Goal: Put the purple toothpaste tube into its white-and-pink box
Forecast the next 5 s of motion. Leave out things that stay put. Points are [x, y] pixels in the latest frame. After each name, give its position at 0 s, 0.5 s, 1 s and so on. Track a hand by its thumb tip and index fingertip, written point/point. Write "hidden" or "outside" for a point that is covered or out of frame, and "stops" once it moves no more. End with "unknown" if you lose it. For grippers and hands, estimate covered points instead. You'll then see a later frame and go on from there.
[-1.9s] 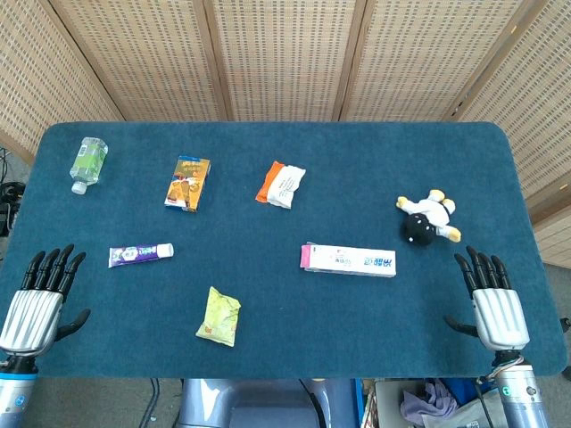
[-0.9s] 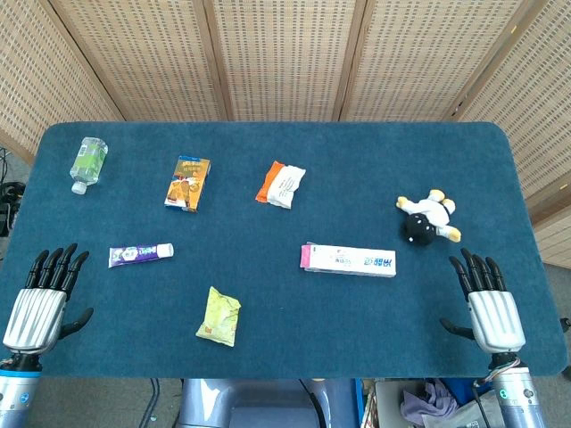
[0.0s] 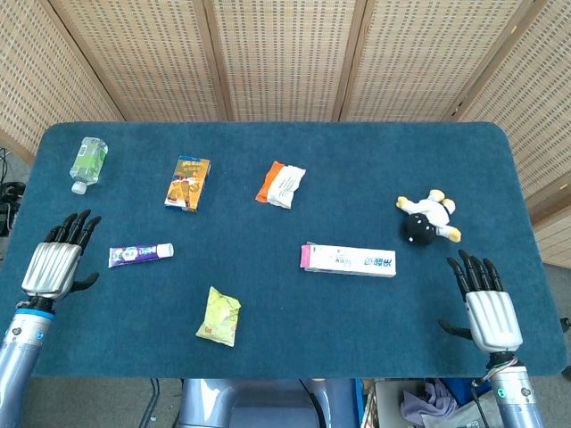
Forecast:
purple toothpaste tube: [141, 255] [141, 255] [141, 255] [141, 255] [141, 255] [141, 256] [148, 248] [141, 233] [139, 227] [135, 228] [135, 232]
left robot hand: [97, 274]/[100, 218] [102, 266]/[110, 226] [110, 267]/[118, 232] [122, 267]/[129, 238] [129, 266]/[135, 242] [131, 266]/[135, 246] [138, 257]/[141, 243] [133, 240]/[131, 227] [131, 235]/[129, 222] [127, 236]/[126, 223] [128, 239]/[126, 226]
right robot hand: [439, 320]/[448, 259] [437, 322]/[445, 260] [438, 322]/[446, 259] [439, 321]/[447, 259] [439, 321]/[448, 259] [439, 320]/[449, 259] [439, 320]/[448, 259] [434, 318]/[443, 256] [393, 297]/[389, 237] [346, 294]/[338, 240] [343, 287]/[337, 239]

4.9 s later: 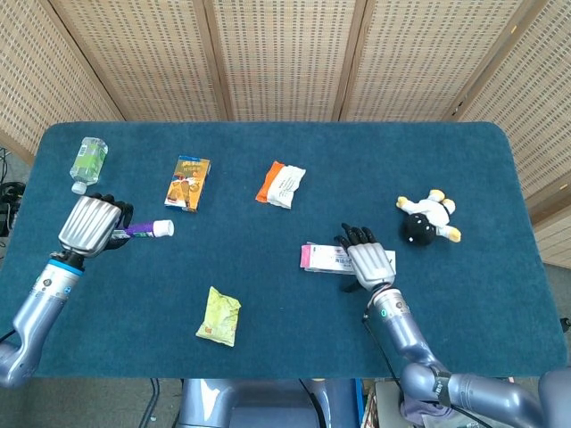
purple toothpaste tube: [135, 231] [138, 235] [140, 234] [143, 235] [155, 243] [162, 250] [168, 243] [182, 245] [194, 250] [197, 254] [196, 254]
white-and-pink toothpaste box: [348, 260] [348, 260] [348, 262] [347, 262] [342, 254] [341, 264] [328, 272] [308, 276] [290, 273] [291, 267] [292, 266]
left robot hand: [127, 238]/[125, 226] [131, 242]/[129, 229] [133, 241]/[131, 229] [136, 242]/[134, 229] [147, 250]/[145, 237] [151, 256]/[156, 241] [154, 249]/[168, 231] [167, 251]/[182, 232] [180, 256]/[194, 236] [184, 260]/[198, 240] [183, 260]/[197, 241]
right robot hand: [342, 288]/[335, 238] [348, 281]/[344, 242] [348, 279]/[349, 245] [347, 277]/[351, 246] [339, 272]/[346, 240] [337, 281]/[344, 248] [326, 289]/[331, 255] [307, 293]/[311, 258] [290, 290]/[294, 255] [290, 284]/[294, 250] [291, 284]/[296, 250]

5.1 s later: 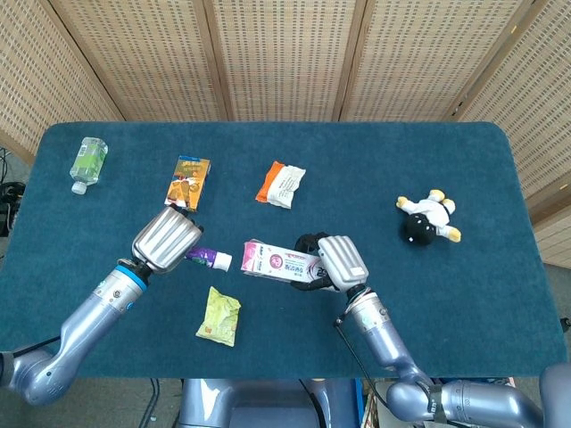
purple toothpaste tube: [195, 254] [193, 254] [200, 255] [207, 255] [213, 255] [219, 257] [226, 261] hidden hidden hidden hidden
white-and-pink toothpaste box: [293, 266] [294, 267] [292, 268] [290, 270] [288, 272] [285, 274] [280, 277] [274, 280] [272, 282] stops
left robot hand: [183, 260]/[196, 241] [181, 259]/[194, 241] [188, 260]/[201, 241] [194, 259]/[207, 241] [198, 259]/[212, 240] [204, 262]/[219, 240] [211, 265]/[228, 240] [218, 269]/[235, 241] [222, 271]/[241, 239] [225, 278]/[248, 240] [229, 283]/[253, 241]
right robot hand: [291, 284]/[296, 250] [293, 284]/[298, 250] [292, 286]/[296, 252] [290, 288]/[294, 254] [288, 289]/[292, 256] [285, 292]/[289, 258] [280, 294]/[284, 261] [275, 298]/[279, 263] [272, 300]/[275, 265] [269, 303]/[272, 268] [266, 304]/[269, 268]

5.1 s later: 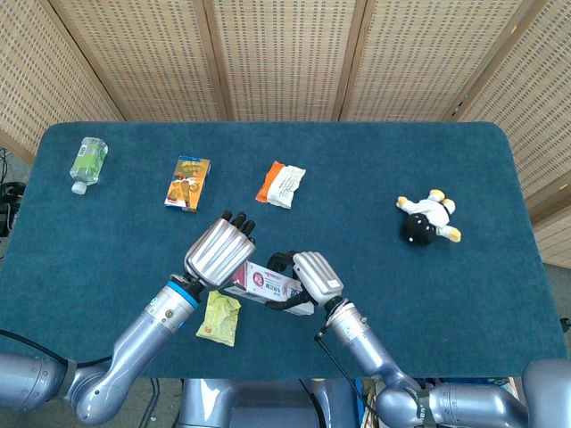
white-and-pink toothpaste box: [269, 286] [269, 284] [272, 281] [277, 278] [289, 261] [332, 263] [373, 267] [403, 275] [413, 286] [415, 292] [416, 290]
left robot hand: [229, 284]/[253, 241] [227, 280]/[270, 200] [228, 277]/[278, 200] [226, 272]/[280, 207] [212, 259]/[267, 193] [190, 258]/[226, 196] [161, 265]/[189, 205] [146, 273]/[168, 212] [141, 277]/[162, 216] [141, 279]/[161, 218] [133, 294]/[145, 231]
right robot hand: [266, 304]/[269, 267] [266, 302]/[269, 266] [267, 299]/[271, 262] [271, 294]/[276, 259] [285, 279]/[294, 243] [327, 280]/[331, 246] [371, 284]/[375, 250] [404, 292]/[408, 258] [415, 302]/[419, 265] [417, 309]/[417, 258] [417, 296]/[421, 236]

